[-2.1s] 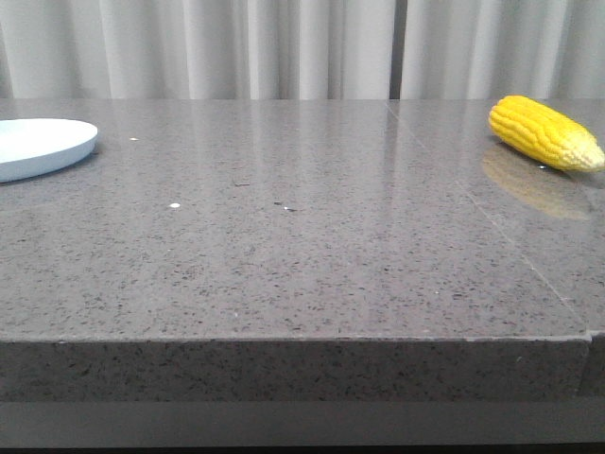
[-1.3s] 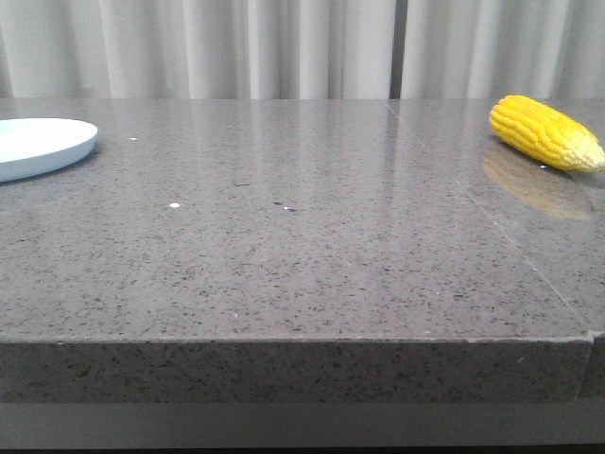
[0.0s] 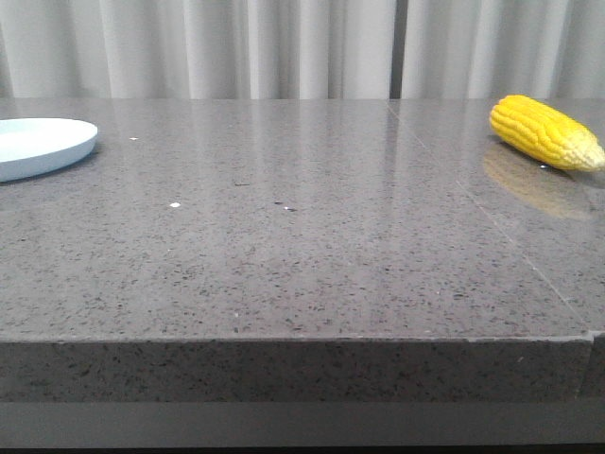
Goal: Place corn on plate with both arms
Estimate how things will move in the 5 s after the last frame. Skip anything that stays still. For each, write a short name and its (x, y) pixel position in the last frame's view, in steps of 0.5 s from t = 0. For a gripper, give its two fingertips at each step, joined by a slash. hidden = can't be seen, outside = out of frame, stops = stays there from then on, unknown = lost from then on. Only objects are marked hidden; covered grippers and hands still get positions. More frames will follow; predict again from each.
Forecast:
light blue plate: (3, 149) (3, 149) (3, 149) (3, 149) (3, 149) (5, 149) (10, 149) (53, 95) (120, 50) (281, 76) (304, 167)
robot's left gripper: outside outside outside outside outside outside outside outside outside (207, 20)/(208, 20) (226, 102)/(227, 102)

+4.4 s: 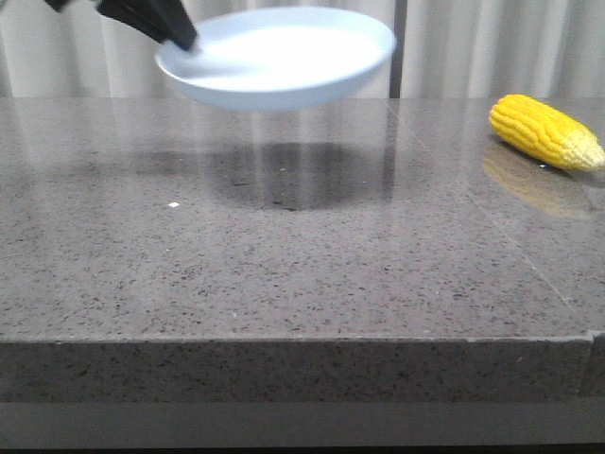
light blue plate: (276, 58) (304, 161) (303, 178) stops
yellow corn cob: (544, 133) (544, 133) (544, 133) (544, 133) (544, 133) (544, 133) (544, 133) (544, 133) (545, 134) (528, 107) (478, 33)
robot's left gripper: (185, 2)/(186, 1) (227, 95)/(228, 94) (208, 111)/(235, 105) outside outside outside outside stops
robot's right gripper: outside outside outside outside outside outside outside outside (533, 88)/(599, 87) (530, 145)/(569, 145) outside

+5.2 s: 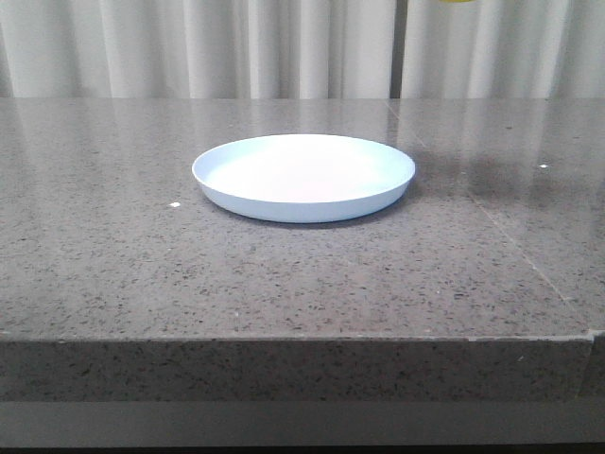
yellow corn cob: (456, 0) (329, 57) (322, 114) (319, 145) stops
robot's right gripper: outside (301, 77)/(343, 84) (286, 158)/(342, 162) (321, 19)/(389, 27) outside outside outside outside outside stops

